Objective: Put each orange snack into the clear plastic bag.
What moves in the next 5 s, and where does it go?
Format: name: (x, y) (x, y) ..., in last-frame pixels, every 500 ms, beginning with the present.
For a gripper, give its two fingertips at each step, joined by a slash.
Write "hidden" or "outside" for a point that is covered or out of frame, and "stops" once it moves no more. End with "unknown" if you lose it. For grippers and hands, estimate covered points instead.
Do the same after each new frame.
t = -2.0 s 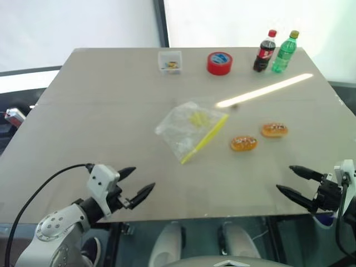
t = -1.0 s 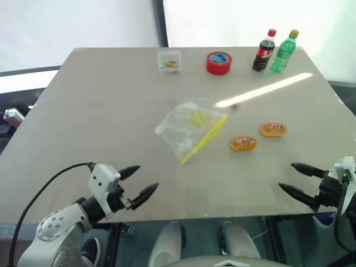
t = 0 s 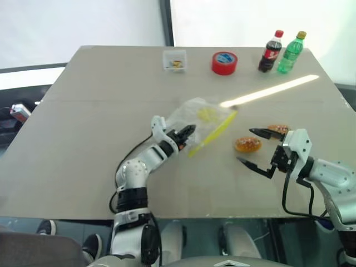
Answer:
clear plastic bag with yellow zipper: (198, 125) (194, 116) (192, 129) (193, 126) (192, 117) (191, 102) (189, 87) (189, 87) (189, 89) (190, 88) (192, 89)
orange bread roll: (248, 145) (245, 144) (245, 144) (244, 143) (243, 142) (241, 141) stops
orange bread roll: (278, 132) (275, 131) (275, 131) (275, 130) (273, 129) (272, 127) (271, 125) stops
left gripper: (194, 125)/(195, 127) (190, 114)/(191, 116) (192, 124)/(193, 126) (187, 121)/(188, 123) (179, 114)/(181, 117) (181, 107)/(184, 113) (183, 99)/(187, 108) (185, 98)/(187, 101) (179, 93)/(186, 107) (181, 97)/(184, 103) (183, 99)/(184, 102)
right gripper: (249, 130)/(237, 158) (238, 116)/(224, 141) (217, 100)/(212, 127) (209, 116)/(211, 119) (209, 113)/(210, 116) (207, 104)/(207, 107) (206, 95)/(205, 98) (206, 96)/(205, 99) (205, 97)/(204, 100) (206, 98)/(205, 101) (211, 98)/(209, 100)

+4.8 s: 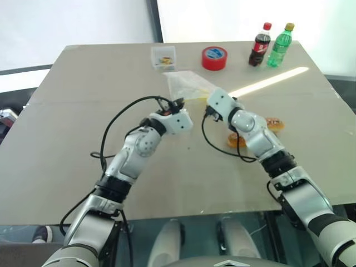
clear plastic bag with yellow zipper: (191, 88) (193, 89) (195, 91) (194, 92) (189, 99) (191, 100) (193, 101) (196, 105) (199, 106) stops
orange bread roll: (240, 140) (240, 139) (240, 139) (239, 140) (239, 140) (240, 139) (241, 139) (240, 138) (240, 139) (232, 124) (231, 120)
left gripper: (183, 98)/(184, 102) (183, 99)/(184, 103) (183, 101)/(184, 104) (189, 104)/(190, 107) (182, 109)/(183, 111) (181, 112)/(182, 115) (180, 115)/(181, 118) (180, 117)/(181, 119) (182, 118)/(183, 120) (186, 120)/(188, 122) (191, 121)/(192, 123)
right gripper: (209, 98)/(207, 101) (214, 97)/(212, 100) (218, 97)/(216, 100) (211, 102)/(209, 105) (207, 93)/(204, 97) (213, 96)/(205, 111) (219, 98)/(206, 125) (241, 122)/(231, 144) (243, 134)/(238, 145) (234, 121)/(227, 128) (233, 118)/(226, 125)

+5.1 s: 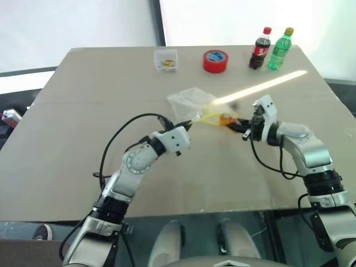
orange bread roll: (231, 121) (226, 120) (212, 116) (213, 115) (215, 113) (215, 113) (215, 113) (215, 113) (210, 111) stops
orange bread roll: hidden hidden (270, 125) (270, 125) (271, 126) (269, 126) (254, 126) (231, 119) (219, 114) (224, 118) (223, 118)
left gripper: (191, 121)/(192, 123) (199, 125)/(199, 127) (205, 126)/(206, 128) (203, 125)/(204, 127) (197, 120)/(198, 123) (195, 122)/(196, 125) (195, 122)/(196, 125) (195, 122)/(196, 125) (198, 121)/(199, 124) stops
right gripper: (233, 118)/(226, 125) (225, 114)/(220, 120) (216, 116)/(212, 122) (228, 111)/(216, 125) (256, 114)/(242, 130) (275, 118)/(262, 132) (258, 122)/(251, 131) (233, 116)/(227, 123) (218, 113)/(213, 119) (228, 114)/(218, 125) (236, 114)/(225, 128)

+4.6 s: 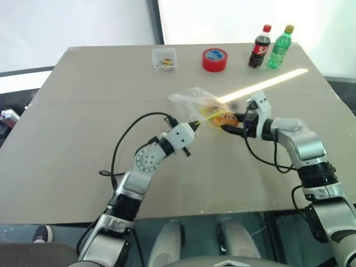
clear plastic bag with yellow zipper: (202, 107) (203, 108) (203, 109) (202, 110) (202, 109) (209, 106) (225, 105) (224, 107) stops
orange bread roll: (212, 111) (211, 112) (209, 112) (208, 112) (208, 112) (211, 110) (212, 117) stops
orange bread roll: (225, 120) (222, 117) (219, 115) (217, 113) (218, 113) (224, 107) (233, 113) (233, 113) (231, 112) stops
left gripper: (199, 121)/(200, 123) (199, 121)/(200, 124) (198, 122)/(199, 124) (198, 122)/(199, 125) (197, 121)/(198, 124) (192, 115)/(193, 117) (196, 90)/(197, 93) (204, 99)/(205, 102) (206, 98)/(207, 101) stops
right gripper: (231, 114)/(220, 126) (237, 114)/(226, 128) (243, 114)/(232, 131) (249, 107)/(237, 127) (237, 112)/(234, 118) (240, 101)/(239, 104) (264, 77)/(255, 98) (219, 83)/(215, 110) (215, 89)/(213, 110) (212, 93)/(211, 107) (211, 94)/(210, 103)

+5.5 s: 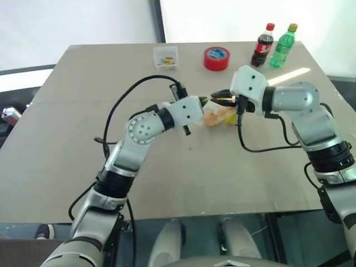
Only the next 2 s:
clear plastic bag with yellow zipper: (224, 108) (217, 110) (215, 110) (217, 83) (211, 122)
orange bread roll: (213, 118) (210, 118) (205, 117) (204, 83) (208, 117)
orange bread roll: (228, 113) (229, 113) (224, 113) (222, 82) (226, 115)
left gripper: (207, 97)/(207, 100) (190, 91)/(190, 95) (185, 90)/(186, 93) (186, 73)/(187, 77) (157, 140)/(171, 151)
right gripper: (211, 95)/(210, 100) (225, 94)/(225, 98) (248, 96)/(247, 100) (250, 73)/(250, 77) (263, 151)/(255, 162)

